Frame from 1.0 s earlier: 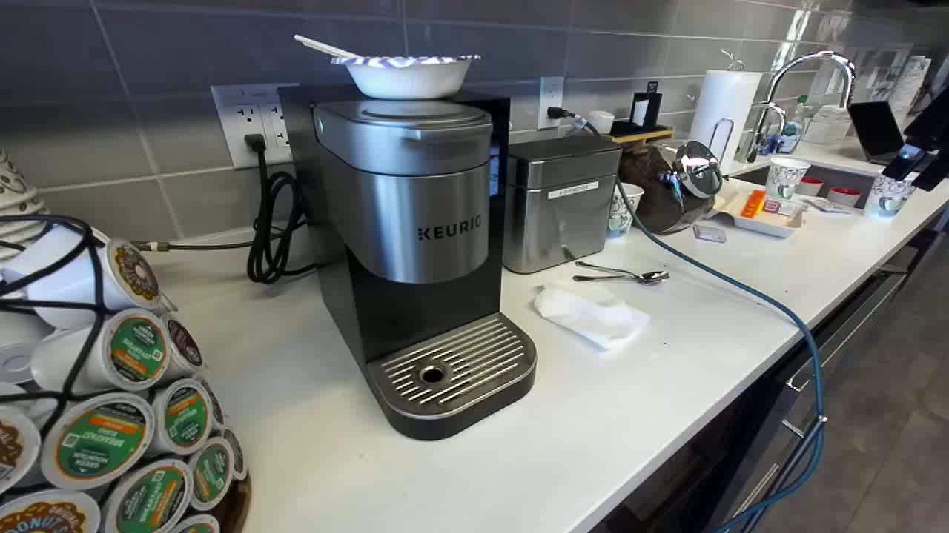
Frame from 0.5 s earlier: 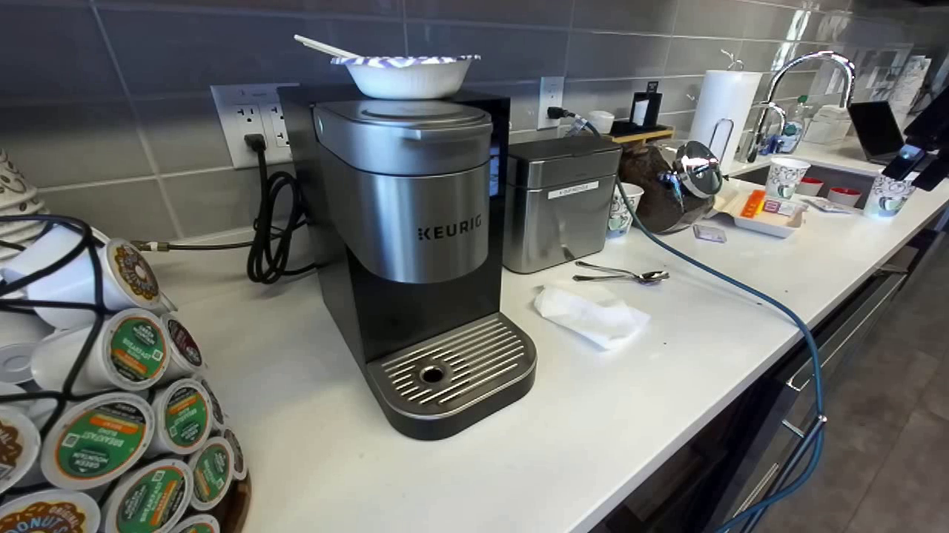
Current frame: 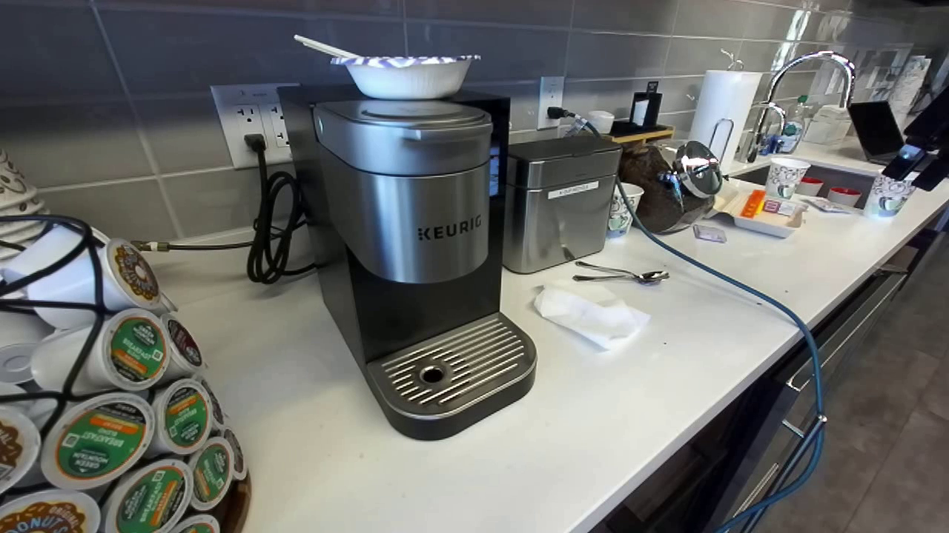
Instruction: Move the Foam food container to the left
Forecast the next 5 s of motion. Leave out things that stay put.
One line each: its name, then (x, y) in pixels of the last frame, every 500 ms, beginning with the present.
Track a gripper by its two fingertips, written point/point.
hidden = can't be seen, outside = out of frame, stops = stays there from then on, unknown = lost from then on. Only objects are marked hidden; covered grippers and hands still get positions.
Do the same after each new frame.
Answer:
white foam food container: (758, 207) (758, 207) (758, 207) (758, 207) (758, 207) (758, 207) (758, 207) (758, 207) (756, 203) (755, 191) (765, 186)
gripper: (918, 189)/(892, 180) (944, 179)/(902, 181) (941, 165)/(901, 186) (901, 172)/(867, 195) (841, 157)/(818, 185) (755, 183)/(745, 207) (742, 196)/(735, 221) (738, 195)/(732, 216) (729, 206)/(727, 213) (725, 198)/(725, 198) (728, 181)/(728, 181)

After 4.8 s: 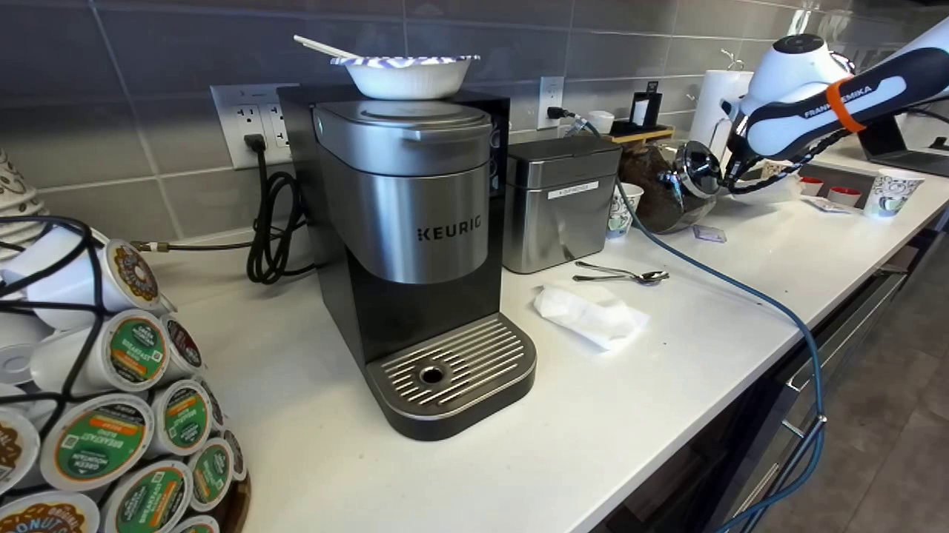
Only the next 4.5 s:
white foam food container: (758, 181) (776, 193) (790, 205) (778, 210) (766, 216) (752, 224) (733, 240) (715, 255) (709, 262) (709, 263)
gripper: (726, 183)/(726, 184) (732, 188)/(731, 189) (769, 209)/(769, 210) (765, 219)/(765, 219) (745, 232)/(744, 233) (729, 229)/(729, 229) (721, 254)/(721, 255) (682, 287)/(682, 287) (666, 270)/(664, 282) (672, 233)/(665, 269)

